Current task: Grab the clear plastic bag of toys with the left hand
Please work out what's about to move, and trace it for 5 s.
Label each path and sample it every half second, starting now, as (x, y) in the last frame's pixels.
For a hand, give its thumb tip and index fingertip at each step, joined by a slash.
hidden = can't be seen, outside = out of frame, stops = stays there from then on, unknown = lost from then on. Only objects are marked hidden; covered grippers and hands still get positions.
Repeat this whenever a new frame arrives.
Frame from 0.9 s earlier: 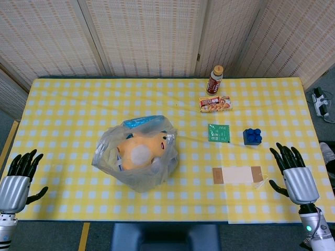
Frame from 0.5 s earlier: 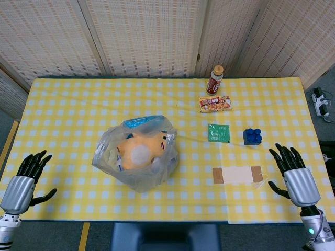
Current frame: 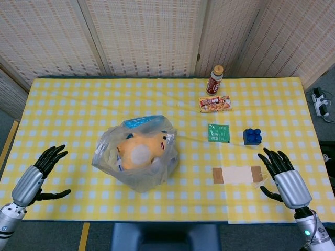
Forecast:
clear plastic bag of toys: (139, 153) (139, 153) (139, 153) (139, 153) (141, 154) (144, 155) stops
left robot hand: (70, 191)/(68, 152) (87, 181)/(89, 143) (100, 182)/(106, 146) (107, 184)/(116, 148) (112, 187)/(123, 152) (119, 190)/(132, 156) (127, 195)/(144, 161) (133, 198)/(153, 164) (136, 197)/(157, 161) (138, 191)/(158, 153) (146, 192)/(169, 152)
right robot hand: (261, 187)/(259, 154) (264, 187)/(262, 154) (266, 187)/(264, 153) (267, 187)/(265, 153) (267, 188)/(266, 154) stops

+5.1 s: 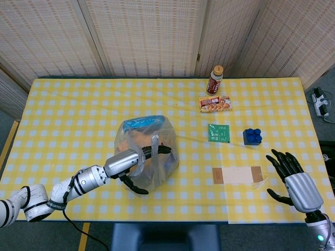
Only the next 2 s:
left robot hand: (148, 192)/(171, 151) (157, 198)/(185, 154) (159, 183)/(184, 151) (156, 156)/(155, 139) (138, 142)/(136, 124)
right robot hand: (267, 190)/(266, 156) (267, 190)/(266, 156) (267, 191)/(265, 157) (264, 192)/(261, 159) (263, 193)/(260, 160)

